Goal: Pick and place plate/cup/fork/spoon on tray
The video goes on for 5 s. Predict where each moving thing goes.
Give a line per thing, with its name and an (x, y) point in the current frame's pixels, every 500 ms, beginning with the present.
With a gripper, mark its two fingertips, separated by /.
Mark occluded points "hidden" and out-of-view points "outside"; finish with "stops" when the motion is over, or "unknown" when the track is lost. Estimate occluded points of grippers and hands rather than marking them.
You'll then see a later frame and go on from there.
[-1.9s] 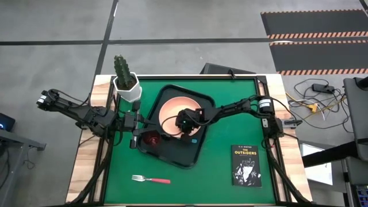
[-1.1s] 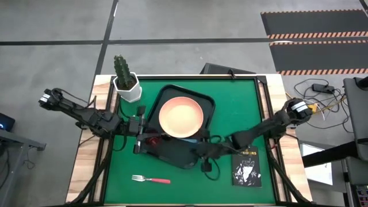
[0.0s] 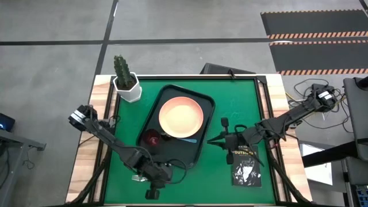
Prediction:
fork with pink handle: (151, 179) (151, 179) (151, 179) (152, 180) (154, 186) (164, 181) (176, 157) (183, 119) (186, 96) stops
left gripper: (163, 175)/(160, 183) (158, 175)/(157, 184) (158, 177)/(157, 183) (158, 179)/(157, 182) (160, 185)/(159, 188) (169, 180)/(169, 183) (181, 155)/(181, 158) (188, 118)/(187, 121) (191, 95)/(190, 98) stops
right gripper: (206, 141)/(206, 143) (209, 139)/(209, 141) (211, 138)/(211, 140) (212, 137)/(212, 139) (212, 137)/(212, 139) (214, 135)/(215, 137) (219, 132)/(220, 135) (224, 131)/(224, 133) stops

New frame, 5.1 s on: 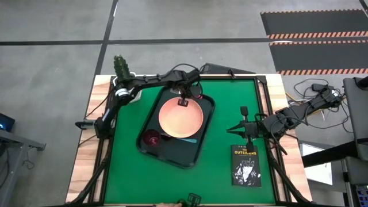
left gripper: (190, 93)/(189, 96) (189, 96)/(189, 99) (190, 98)/(189, 101) (192, 97)/(190, 102) (193, 99)/(191, 106) (191, 117)/(188, 125) (186, 138)/(183, 146) (179, 133)/(178, 141) (173, 128)/(173, 136) stops
right gripper: (226, 130)/(227, 132) (226, 130)/(227, 132) (226, 130)/(227, 132) (226, 130)/(227, 132) (226, 129)/(227, 131) (220, 132)/(221, 134) (210, 138)/(211, 140) (196, 144)/(196, 147) (182, 150)/(182, 153) (180, 146)/(181, 150) (181, 144)/(181, 147)

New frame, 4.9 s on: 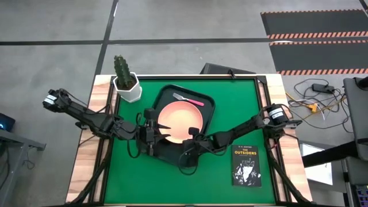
right gripper: (180, 144)/(181, 148) (183, 142)/(183, 145) (185, 141)/(185, 144) (186, 142)/(186, 145) (187, 145)/(187, 147) (190, 146)/(190, 149) (190, 147)/(190, 150) (190, 148)/(190, 151) (189, 151)/(189, 153) stops

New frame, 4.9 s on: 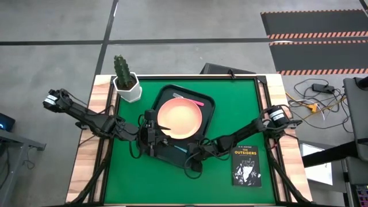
left gripper: (171, 129)/(171, 136) (171, 129)/(171, 136) (171, 129)/(170, 136) (165, 132)/(163, 139) (156, 130)/(154, 137) (148, 126)/(147, 132) (140, 121)/(139, 128) (141, 121)/(141, 127) stops
right gripper: (187, 150)/(187, 154) (187, 149)/(187, 154) (187, 149)/(187, 154) (194, 145)/(194, 148) (208, 130)/(208, 133) (220, 124)/(220, 127) (231, 118)/(232, 121) (233, 118)/(233, 121) (234, 116)/(234, 119) (235, 111)/(236, 113) (237, 106)/(237, 108)

